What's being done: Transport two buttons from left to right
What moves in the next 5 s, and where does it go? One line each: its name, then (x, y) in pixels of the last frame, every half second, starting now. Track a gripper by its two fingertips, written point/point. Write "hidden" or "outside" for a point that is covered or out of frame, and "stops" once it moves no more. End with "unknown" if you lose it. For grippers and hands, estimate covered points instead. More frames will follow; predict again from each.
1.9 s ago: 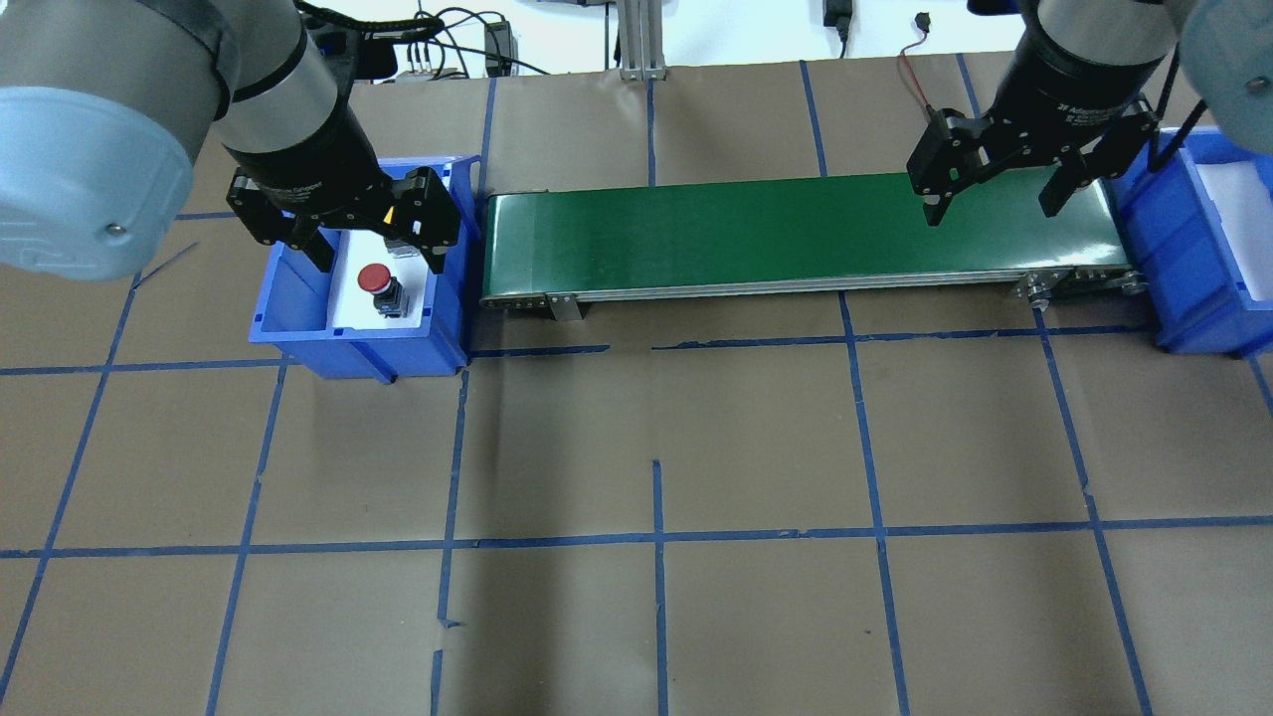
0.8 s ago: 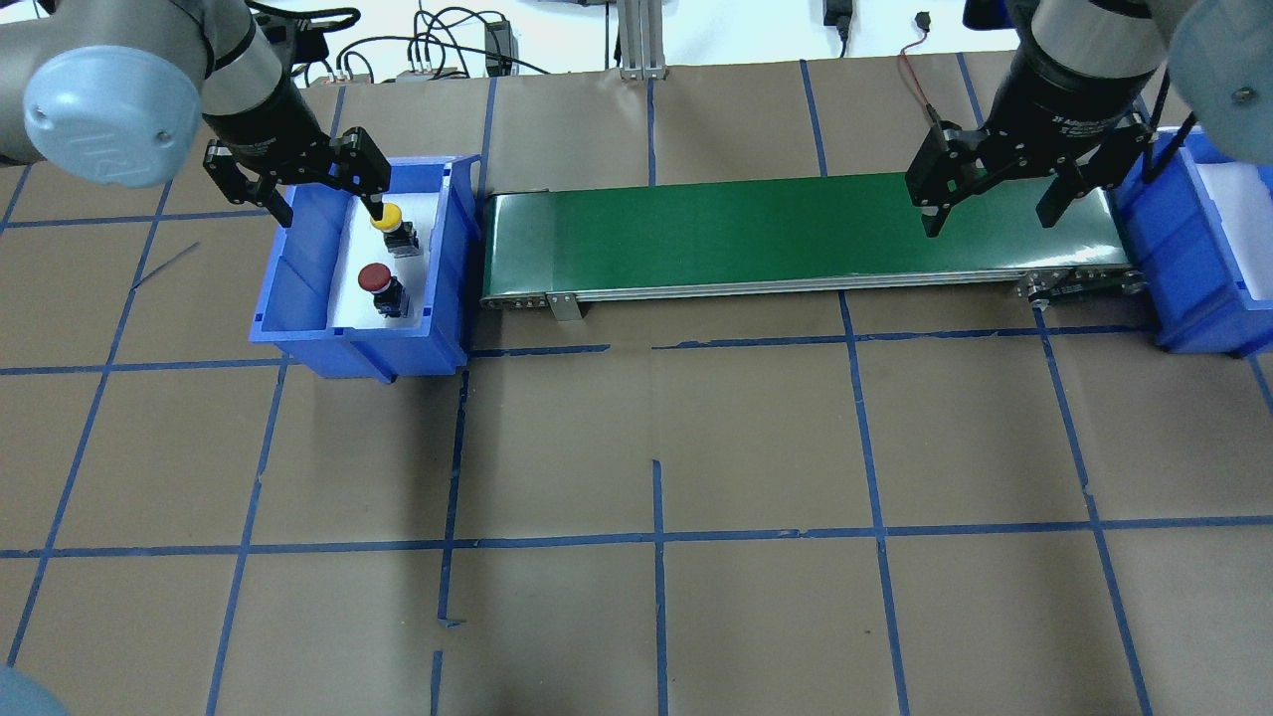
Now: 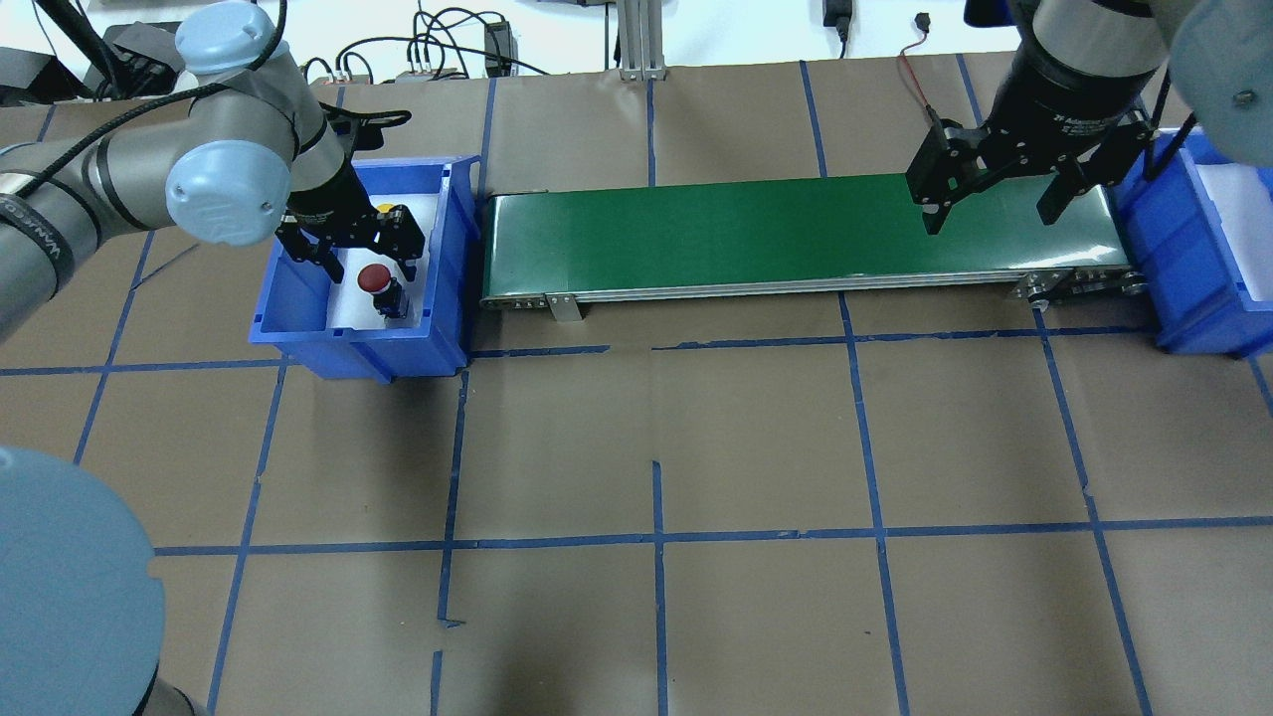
red push button: (382, 290) (381, 288) (368, 262) (394, 234) (467, 218) (505, 217) (509, 228) (520, 229) (532, 228) (543, 226) (552, 226)
robot's left gripper: (342, 281)/(408, 279) (359, 284)/(392, 284) (347, 255)/(379, 255) (345, 180)/(381, 179) (462, 194)/(496, 190) (484, 214)/(516, 210) (487, 226)/(519, 221) (469, 211)/(525, 204) (366, 174)/(437, 166) (338, 212)/(402, 205) (346, 228)/(405, 222)

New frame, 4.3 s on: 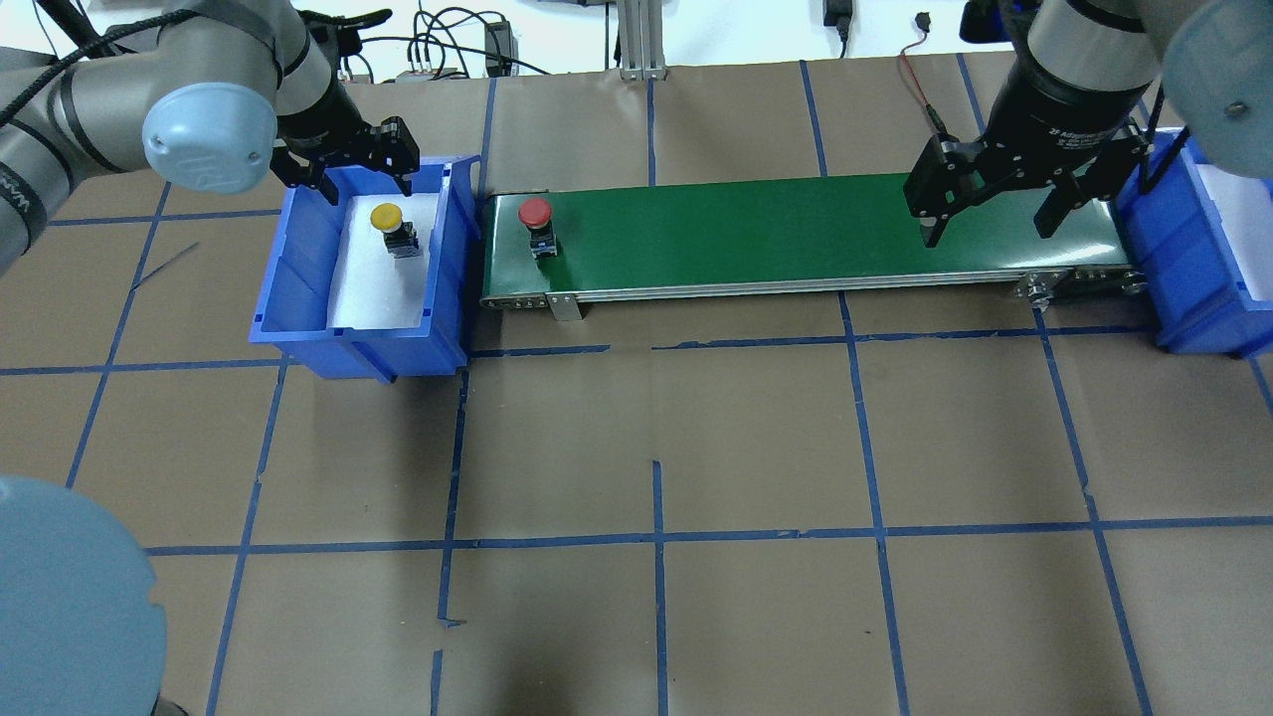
red push button: (539, 227) (548, 226) (558, 225) (567, 225) (577, 225) (586, 225) (596, 225) (611, 223) (622, 223) (632, 223) (643, 222)
yellow push button: (394, 229) (394, 229) (394, 229) (394, 229) (393, 227) (392, 225) (378, 205) (348, 253) (342, 270) (345, 277) (378, 259)
robot's left gripper: (337, 195)/(404, 187) (342, 226)/(403, 221) (347, 226)/(408, 220) (355, 226)/(411, 221) (361, 230)/(412, 225) (382, 225)/(406, 222) (348, 197)/(375, 194) (314, 248)/(349, 246) (336, 283)/(373, 282) (334, 284)/(371, 282) (346, 265)/(382, 264)

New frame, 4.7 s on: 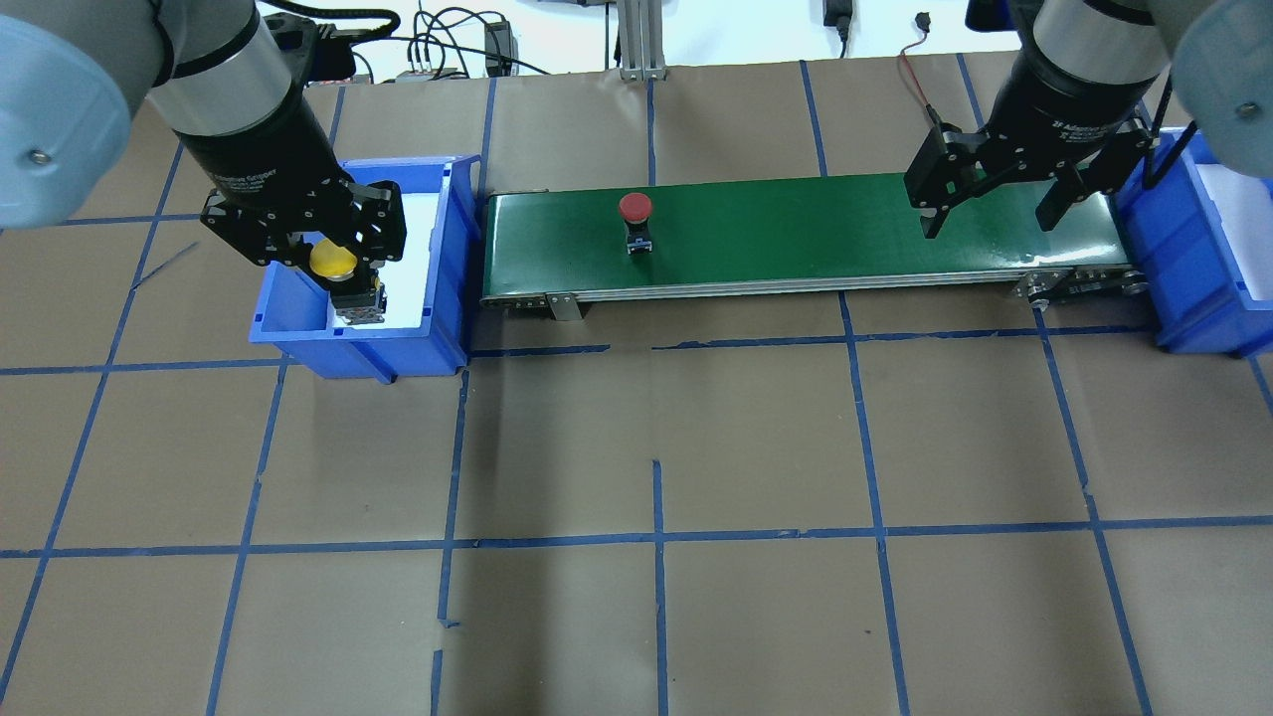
red push button: (636, 223) (648, 222) (660, 221) (672, 221) (683, 221) (695, 219) (702, 219) (715, 219) (730, 218) (741, 217) (753, 217)
yellow push button: (346, 280) (403, 242) (459, 204) (493, 194) (504, 211) (511, 221) (516, 223) (530, 222) (545, 221) (556, 221) (567, 221)
robot's left gripper: (335, 283)/(372, 282) (369, 223)/(404, 220) (444, 181)/(473, 177) (487, 191)/(513, 187) (495, 217)/(520, 213) (479, 218)/(533, 211) (427, 197)/(507, 190) (312, 251)/(412, 246) (303, 295)/(405, 289) stops

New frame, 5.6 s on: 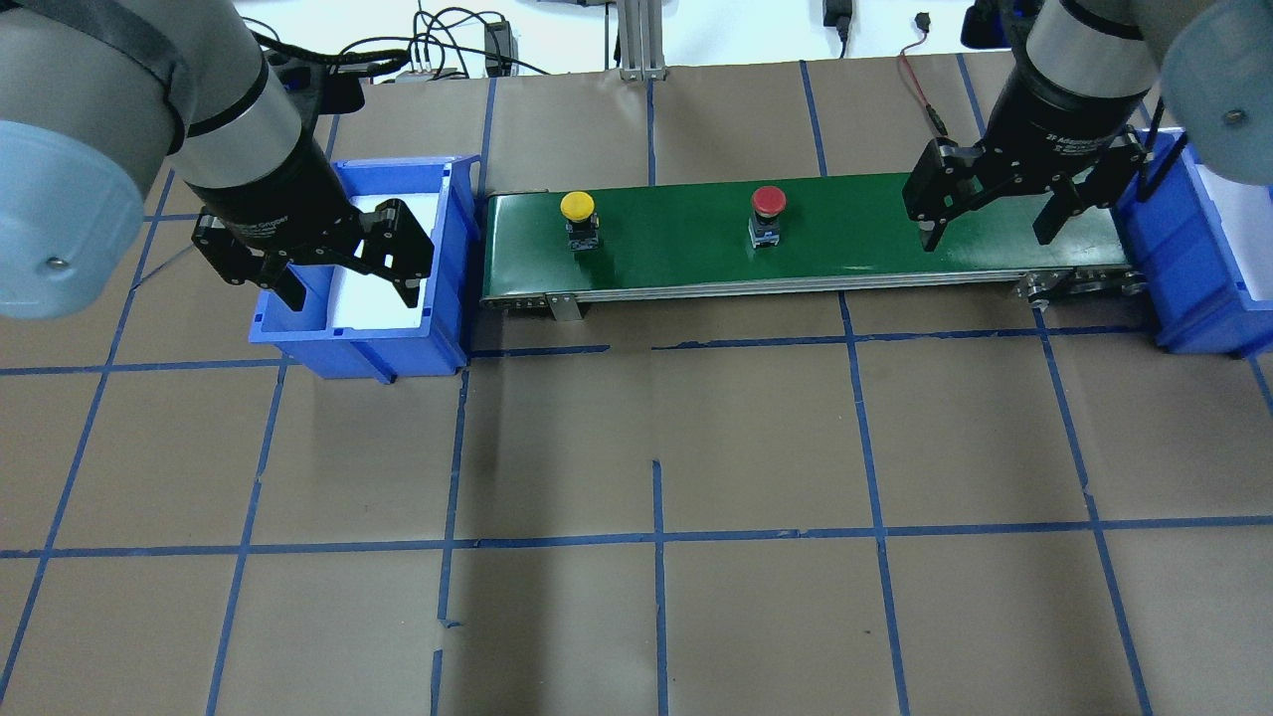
red push button: (766, 217) (778, 216) (789, 215) (798, 215) (811, 215) (824, 213) (834, 213) (847, 213) (858, 212) (869, 211) (877, 211)
yellow push button: (579, 221) (591, 220) (602, 219) (611, 219) (624, 219) (634, 217) (647, 217) (660, 217) (670, 216) (682, 215) (689, 215)
robot's right gripper: (929, 244)/(1035, 238) (929, 244)/(1035, 237) (929, 244)/(1035, 238) (929, 244)/(1034, 238) (928, 244)/(1034, 238) (928, 243)/(1033, 237) (926, 242)/(1032, 236) (925, 242)/(1030, 236) (926, 239)/(1030, 234) (977, 204)/(1073, 202) (980, 186)/(1060, 182)

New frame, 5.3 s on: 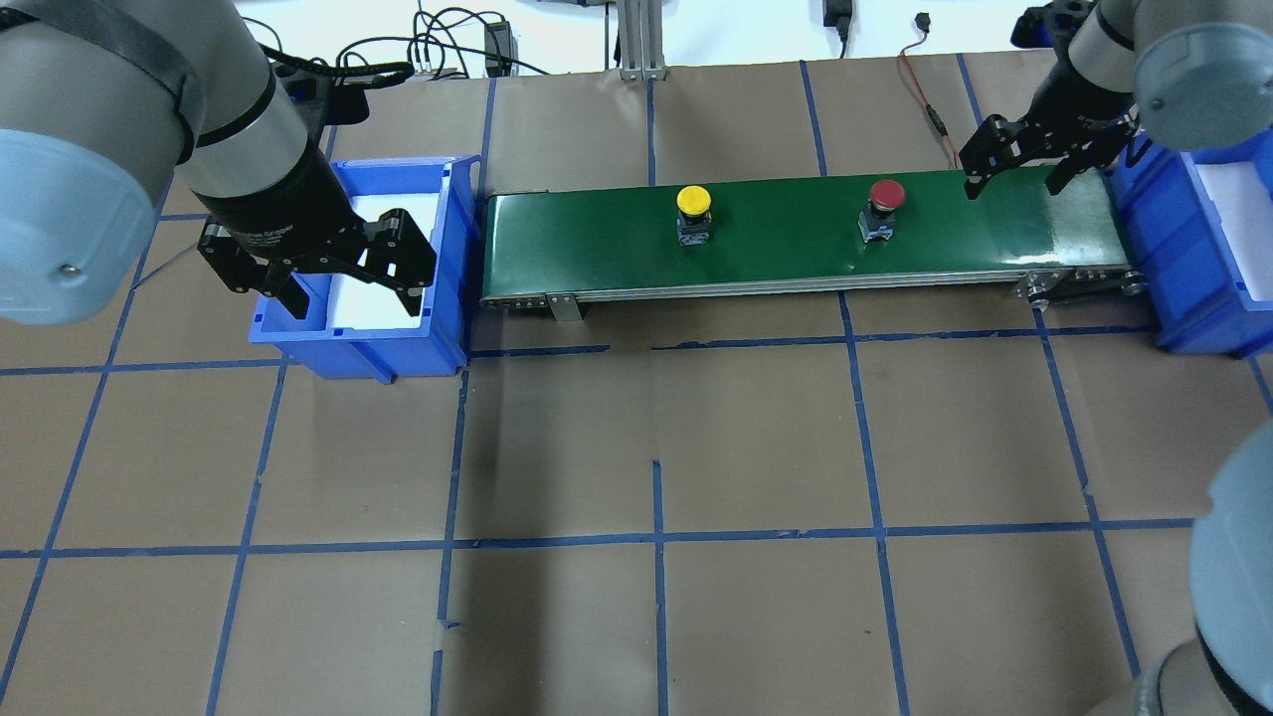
red push button: (881, 211) (894, 210) (908, 209) (918, 209) (930, 208) (942, 207) (952, 207) (964, 207) (975, 207) (992, 193) (1012, 173)
yellow push button: (692, 215) (706, 214) (721, 213) (729, 213) (741, 212) (753, 211) (765, 211) (775, 211) (786, 209) (795, 209) (804, 209)
robot's right gripper: (968, 195)/(1043, 191) (966, 197)/(1039, 193) (969, 190)/(1042, 186) (972, 186)/(1047, 183) (975, 182)/(1051, 178) (973, 186)/(1049, 182) (968, 185)/(1042, 182) (957, 192)/(1030, 190) (952, 201)/(1021, 199) (969, 202)/(1003, 201) (1029, 160)/(1060, 160)

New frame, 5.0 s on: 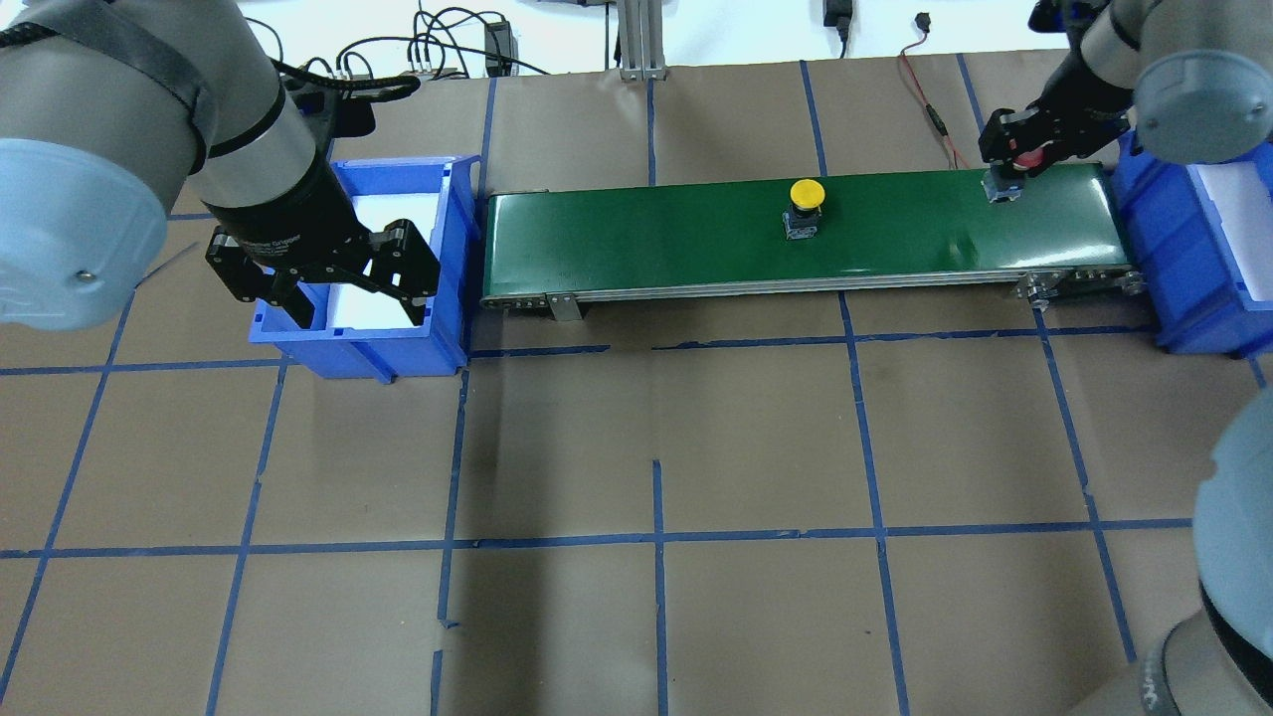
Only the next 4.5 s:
red push button: (1012, 173) hidden hidden hidden (1269, 257) (1271, 266) stops
yellow push button: (804, 209) (814, 208) (825, 207) (836, 207) (846, 207) (859, 207) (868, 205) (879, 205) (889, 205) (899, 204)
robot's right gripper: (1029, 160)/(1060, 160) (1236, 164)/(1271, 164) outside outside outside outside outside outside (1153, 175)/(1243, 163) (992, 185)/(1074, 176)

